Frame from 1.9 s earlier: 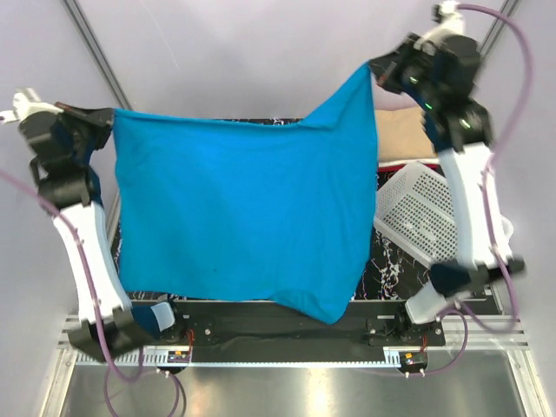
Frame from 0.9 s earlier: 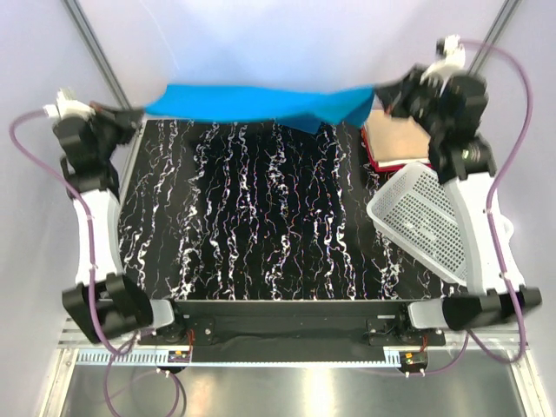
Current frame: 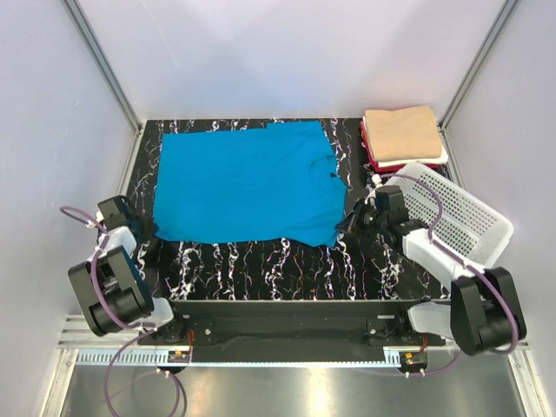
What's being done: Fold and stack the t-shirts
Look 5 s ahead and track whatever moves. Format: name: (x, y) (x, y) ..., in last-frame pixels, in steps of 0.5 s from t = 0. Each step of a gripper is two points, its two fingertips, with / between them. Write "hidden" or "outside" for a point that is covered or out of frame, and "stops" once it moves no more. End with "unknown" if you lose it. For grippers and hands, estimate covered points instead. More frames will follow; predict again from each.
robot's left gripper: (156, 227)/(156, 227) (143, 225)/(143, 225) (135, 223)/(135, 223) (141, 236)/(141, 236) (148, 228)/(148, 228) (148, 213)/(148, 213) (151, 206)/(151, 206) (151, 202)/(151, 202) (148, 203)/(152, 197) (195, 178)/(204, 171) (205, 187)/(216, 182)
robot's right gripper: (337, 227)/(337, 227) (343, 228)/(343, 228) (349, 227)/(349, 227) (351, 237)/(351, 237) (346, 211)/(346, 211) (341, 185)/(341, 185) (340, 177)/(340, 177) (338, 174)/(338, 174) (331, 169)/(334, 168) (315, 184)/(326, 188) (309, 183)/(317, 189)

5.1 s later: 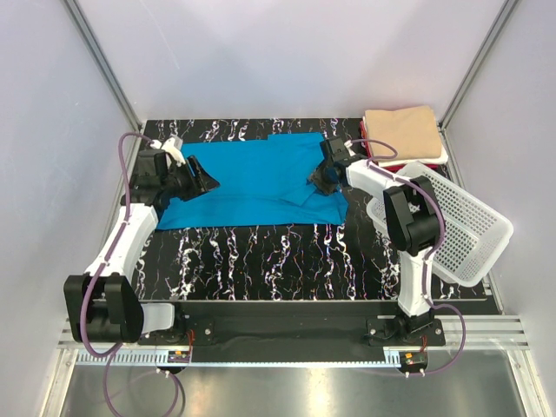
robot's left gripper: (208, 188)/(218, 183) (209, 189)/(220, 184) (210, 189)/(220, 184) (210, 189)/(220, 184) (210, 190)/(221, 186) (211, 192)/(222, 187) (213, 195)/(224, 189) (215, 202)/(227, 196) (207, 201)/(219, 195) (207, 197)/(219, 190) (242, 183)/(252, 178)
robot's right gripper: (309, 184)/(316, 191) (312, 190)/(313, 191) (311, 189)/(311, 189) (300, 178)/(300, 178) (290, 175)/(290, 175) (285, 172)/(285, 172) (283, 171)/(291, 174) (289, 177)/(297, 181) (269, 177)/(277, 181) (266, 181)/(273, 184) (312, 176)/(317, 178)

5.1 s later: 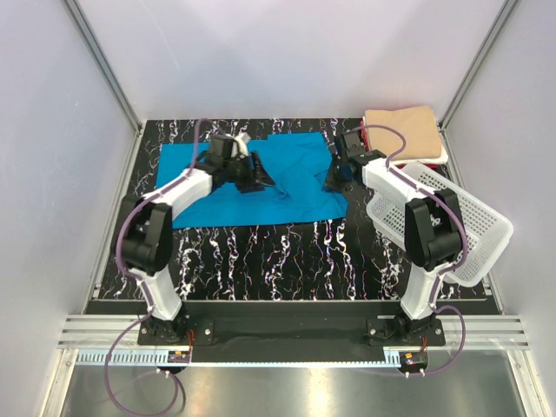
blue t-shirt: (249, 182) (249, 182) (249, 188) (249, 194) stops
robot's left gripper: (265, 188)/(274, 184) (280, 194)/(289, 191) (267, 192)/(277, 189) (264, 209)/(274, 206) (251, 190)/(264, 186) (190, 169)/(201, 162) (181, 180)/(190, 173) (176, 182)/(186, 173) (169, 143)/(179, 134) (164, 155)/(172, 145) (165, 153)/(171, 145)
robot's right gripper: (324, 189)/(326, 190) (337, 210)/(337, 210) (341, 214)/(341, 214) (346, 232)/(346, 232) (342, 219)/(346, 219) (314, 172)/(316, 172) (332, 178)/(333, 178) (329, 172)/(333, 172) (323, 139)/(334, 142) (325, 148)/(335, 153) (323, 149)/(332, 154)

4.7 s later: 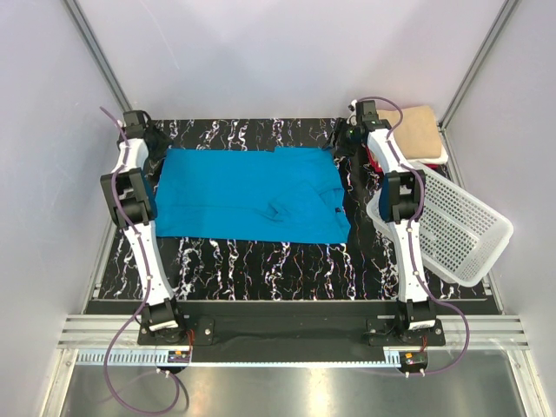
robot's left gripper: (164, 155)/(172, 145) (167, 152)/(170, 148) (171, 151)/(171, 151) (168, 149)/(168, 149) (167, 145)/(167, 145) (169, 148)/(169, 148) (170, 150)/(170, 150) (170, 151)/(170, 151) (162, 154)/(162, 154) (160, 155)/(160, 155) (155, 156)/(155, 156)
robot's right gripper: (323, 150)/(334, 154) (322, 149)/(330, 153) (325, 146)/(325, 146) (325, 146)/(325, 146) (326, 137)/(331, 141) (323, 142)/(328, 146) (322, 141)/(326, 144) (323, 145)/(323, 145) (327, 144)/(327, 144) (330, 141)/(330, 141) (333, 149)/(333, 149)

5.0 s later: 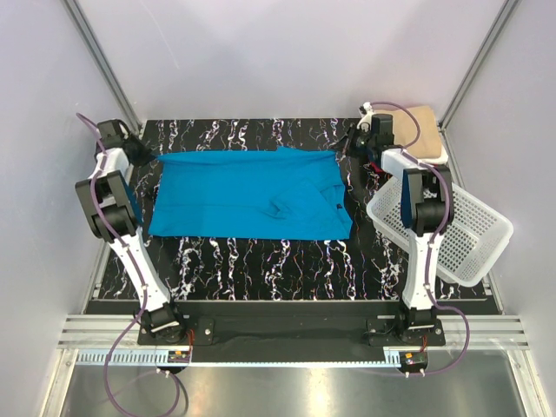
blue t-shirt: (250, 195) (251, 199) (251, 203) stops
robot's left gripper: (155, 156)/(155, 156) (154, 167)/(154, 167) (157, 176)/(157, 176) (156, 191)/(156, 191) (153, 200)/(155, 198) (162, 178)/(164, 175) (197, 168)/(200, 166) (191, 171)/(194, 168) (183, 172)/(185, 169) stops
robot's right gripper: (333, 148)/(333, 148) (336, 154)/(336, 154) (336, 171)/(336, 171) (338, 181)/(338, 181) (336, 191)/(340, 192) (328, 168)/(336, 170) (326, 166)/(333, 167) (327, 169)/(329, 169) (327, 165)/(327, 165) (324, 161)/(330, 161) (327, 173)/(334, 174)

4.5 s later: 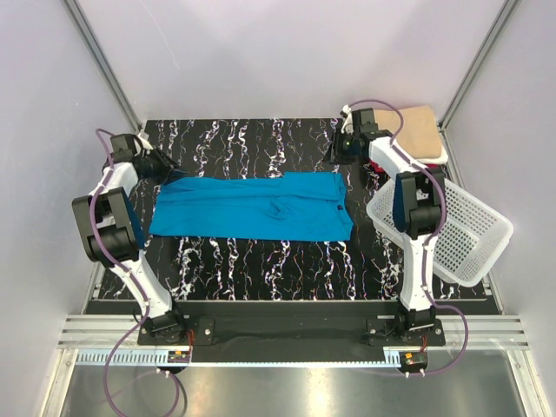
robot's left gripper: (184, 174)/(186, 171) (181, 174)/(183, 171) (180, 174)/(182, 171) (179, 174)/(182, 171) (179, 174)/(182, 171) (174, 177)/(177, 174) (153, 192)/(159, 186) (155, 197)/(161, 191) (159, 187)/(159, 187) (148, 183)/(148, 183) (151, 198)/(151, 198)
robot's right gripper: (324, 162)/(330, 163) (327, 173)/(334, 174) (327, 172)/(333, 173) (329, 174)/(329, 174) (329, 165)/(329, 165) (328, 174)/(328, 174) (325, 180)/(325, 180) (323, 184)/(323, 184) (324, 180)/(324, 180) (330, 182)/(330, 182) (332, 215)/(332, 215)

